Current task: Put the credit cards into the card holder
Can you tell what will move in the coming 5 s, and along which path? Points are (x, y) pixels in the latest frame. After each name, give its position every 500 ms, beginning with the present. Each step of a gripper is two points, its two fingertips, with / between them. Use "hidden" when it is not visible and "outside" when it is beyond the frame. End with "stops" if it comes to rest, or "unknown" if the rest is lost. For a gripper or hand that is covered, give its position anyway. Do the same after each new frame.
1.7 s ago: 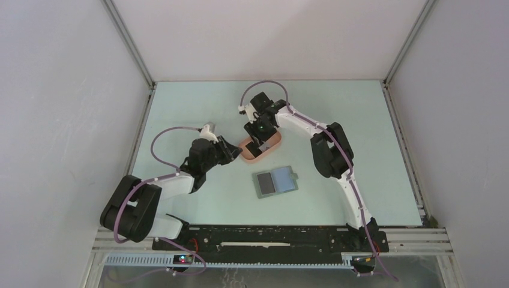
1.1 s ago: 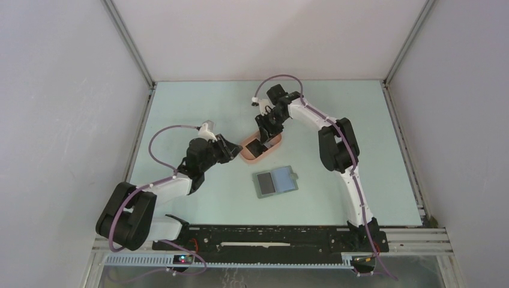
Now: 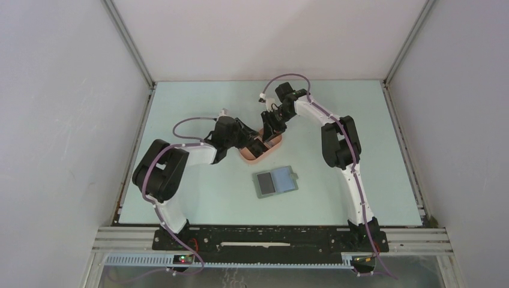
white credit card: (268, 143) (268, 143) (266, 142) (263, 134) (260, 142) (265, 167) (271, 179) (273, 178) (277, 180) stops
robot's left gripper: (254, 138)/(258, 134) (257, 139)/(260, 135) (259, 136)/(259, 136) (258, 125)/(258, 125) (255, 132)/(255, 132) (265, 162)/(265, 162) (272, 168)/(272, 168) (273, 168)/(273, 168) (244, 159)/(256, 172) (245, 176)/(251, 178) (261, 182)/(262, 182)
robot's right gripper: (264, 142)/(267, 141) (264, 141)/(267, 141) (263, 143)/(268, 141) (268, 134)/(276, 129) (290, 151)/(297, 133) (290, 171)/(291, 154) (280, 174)/(279, 166) (278, 171)/(278, 171) (280, 174)/(280, 174) (281, 168)/(281, 168) (284, 168)/(284, 168)

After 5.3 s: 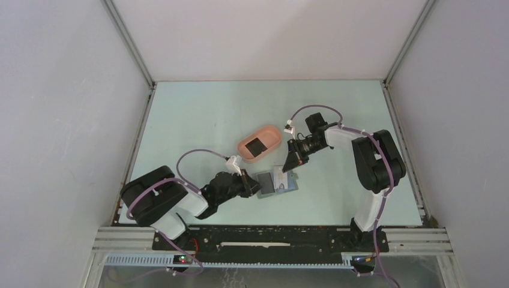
robot's left gripper: (263, 184)/(263, 184) (261, 184)/(261, 184) (261, 183)/(261, 183) (261, 184)/(261, 184) (260, 184)/(260, 184) (260, 184)/(260, 184) (260, 184)/(260, 184) (260, 184)/(260, 184) (260, 184)/(260, 184) (260, 184)/(262, 184) (250, 185)/(259, 186)
robot's right gripper: (283, 170)/(283, 170) (283, 171)/(283, 171) (282, 172)/(282, 172) (280, 173)/(280, 173) (279, 175)/(279, 175) (279, 176)/(279, 176) (278, 177)/(278, 177) (277, 176)/(277, 176) (275, 175)/(275, 175) stops

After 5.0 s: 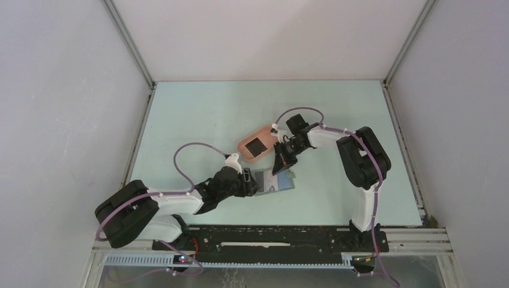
open grey-blue card holder: (273, 180) (274, 179) (278, 178) (279, 178) (280, 178) (281, 178) stops
robot's left gripper: (250, 185)/(259, 186) (255, 183)/(260, 183) (258, 182)/(262, 183) (259, 182)/(262, 183) (259, 183)/(263, 183) (262, 184)/(265, 184) (264, 185)/(267, 185) stops

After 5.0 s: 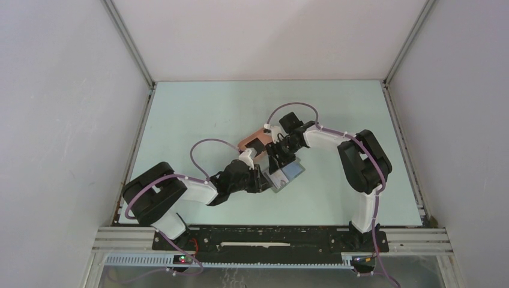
robot's left gripper: (268, 184)/(271, 184) (268, 182)/(271, 182) (265, 184)/(269, 184) (265, 184)/(269, 184) (266, 184)/(269, 184) (259, 177)/(266, 179) (240, 158)/(254, 162) (227, 140)/(244, 143) (235, 142)/(247, 142) (233, 147)/(245, 145) (233, 149)/(244, 148)
robot's right gripper: (270, 173)/(277, 169) (271, 174)/(278, 170) (273, 172)/(279, 168) (272, 173)/(278, 171) (272, 174)/(276, 172) (276, 163)/(280, 158) (281, 151)/(285, 143) (260, 127)/(262, 121) (255, 138)/(260, 133) (254, 143)/(263, 138) (252, 146)/(262, 140)

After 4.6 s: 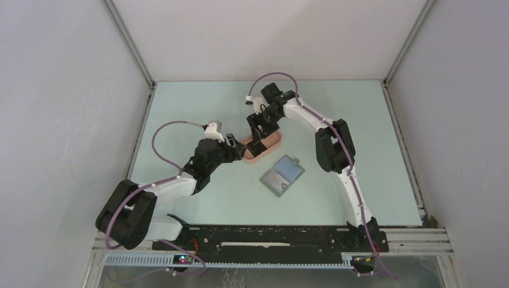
robot's left gripper: (233, 147)/(245, 146) (233, 151)/(243, 149) (229, 157)/(239, 155) (227, 158)/(237, 156) (227, 159)/(237, 157) (229, 158)/(239, 156) (232, 159)/(241, 157) (232, 159)/(241, 157) (233, 163)/(242, 161) (235, 158)/(242, 156) (236, 156)/(243, 154)
robot's right gripper: (254, 144)/(263, 138) (251, 146)/(261, 140) (249, 147)/(260, 139) (250, 149)/(261, 139) (252, 148)/(261, 140) (257, 144)/(264, 138) (261, 142)/(268, 137) (257, 146)/(266, 140) (249, 152)/(257, 147) stops

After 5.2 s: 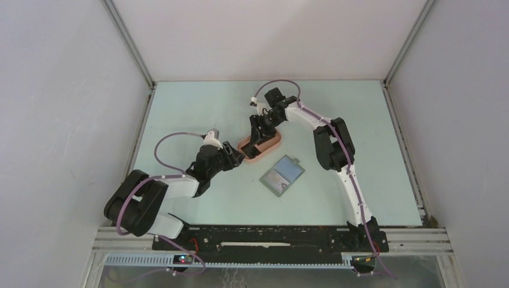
robot's right gripper: (251, 146)/(257, 145) (248, 148)/(254, 147) (247, 148)/(253, 148) (246, 149)/(252, 149) stops

